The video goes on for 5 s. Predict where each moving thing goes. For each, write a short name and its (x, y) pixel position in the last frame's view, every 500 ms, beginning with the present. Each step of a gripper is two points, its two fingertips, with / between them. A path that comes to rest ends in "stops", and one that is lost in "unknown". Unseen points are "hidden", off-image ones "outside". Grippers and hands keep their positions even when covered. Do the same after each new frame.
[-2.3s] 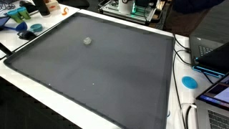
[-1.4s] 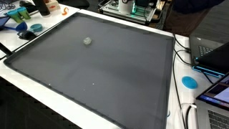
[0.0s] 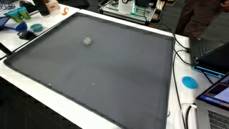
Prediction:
wooden roller: hidden hidden hidden hidden (103, 9) (100, 22) (100, 34) (97, 39) (91, 40) (83, 38) (76, 35)
gripper: outside outside outside outside outside outside/(109, 4) (103, 16)/(112, 20) (102, 20)/(111, 25) (95, 19)/(105, 25) (83, 15)/(93, 21) (72, 13)/(82, 18)

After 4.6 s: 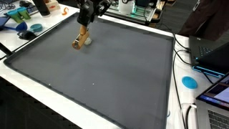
wooden roller: (81, 38) (75, 35) (69, 29) (68, 26) (74, 24) (80, 22) (83, 21) (85, 20) (86, 20) (89, 23) (93, 26)
gripper: (81, 15)/(91, 21) (69, 12)/(79, 17) (60, 6)/(69, 8) (57, 3)/(65, 3) (63, 4)/(70, 2) (69, 4)/(75, 0) (72, 5)/(78, 0) (75, 6)/(81, 1) (76, 5)/(82, 0) (80, 6)/(87, 3) (84, 9)/(92, 7)

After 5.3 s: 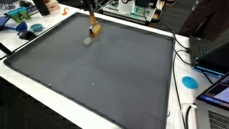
wooden roller: (94, 27) (97, 27) (99, 23) (101, 18) (100, 16) (100, 19) (99, 29) (96, 35) (94, 37) (92, 39) (89, 39)
gripper: (87, 9)/(95, 9) (92, 8)/(101, 9) (97, 2)/(106, 5) outside outside outside (98, 8)/(107, 12) (94, 16)/(103, 19) (93, 20)/(101, 22) (90, 21)/(98, 24) (88, 21)/(96, 24)

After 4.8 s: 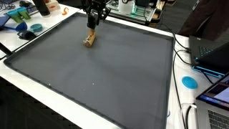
translucent putty lump: (87, 42) hidden hidden (84, 41) (80, 39) (77, 37) (80, 38) (82, 39) hidden hidden hidden
wooden roller: (90, 39) (87, 38) (85, 38) (82, 37) (78, 37) (76, 36) (79, 37) (81, 37) (85, 38) (89, 41) (91, 42)
gripper: (89, 21)/(97, 24) (86, 20)/(94, 24) (83, 20)/(91, 24) (80, 20)/(88, 24) (77, 19)/(85, 24) (72, 19)/(80, 23) (72, 19)/(79, 23) (75, 20)/(83, 23) (83, 21)/(92, 23) (86, 24)/(94, 27) (90, 27)/(99, 28)

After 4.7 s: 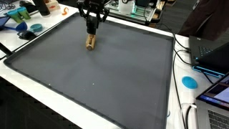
wooden roller: (91, 42) (91, 42) (92, 42) (92, 42) (86, 42) (77, 41) (77, 40) (77, 38) (78, 36) (82, 37) (85, 37)
gripper: (88, 26)/(97, 28) (92, 27)/(101, 29) (94, 28)/(103, 28) (87, 27)/(96, 29) (84, 26)/(92, 29) (72, 24)/(80, 27) (73, 23)/(81, 26) (75, 21)/(83, 24) (76, 19)/(84, 22) (81, 20)/(89, 22) (84, 20)/(92, 23)

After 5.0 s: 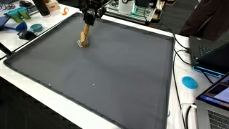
translucent putty lump: (82, 43) (82, 42) (83, 40) (83, 37) (82, 35) stops
wooden roller: (85, 37) (84, 36) (83, 34) (83, 29) (86, 21) (91, 11) (87, 11) (86, 14) (89, 20) (94, 25) (95, 29)
gripper: (84, 20)/(92, 23) (85, 19)/(92, 22) (85, 18)/(92, 21) (84, 13)/(91, 17) (87, 9)/(94, 12) outside/(96, 0) outside outside outside/(97, 2) (95, 4)/(104, 8) (102, 10)/(111, 14)

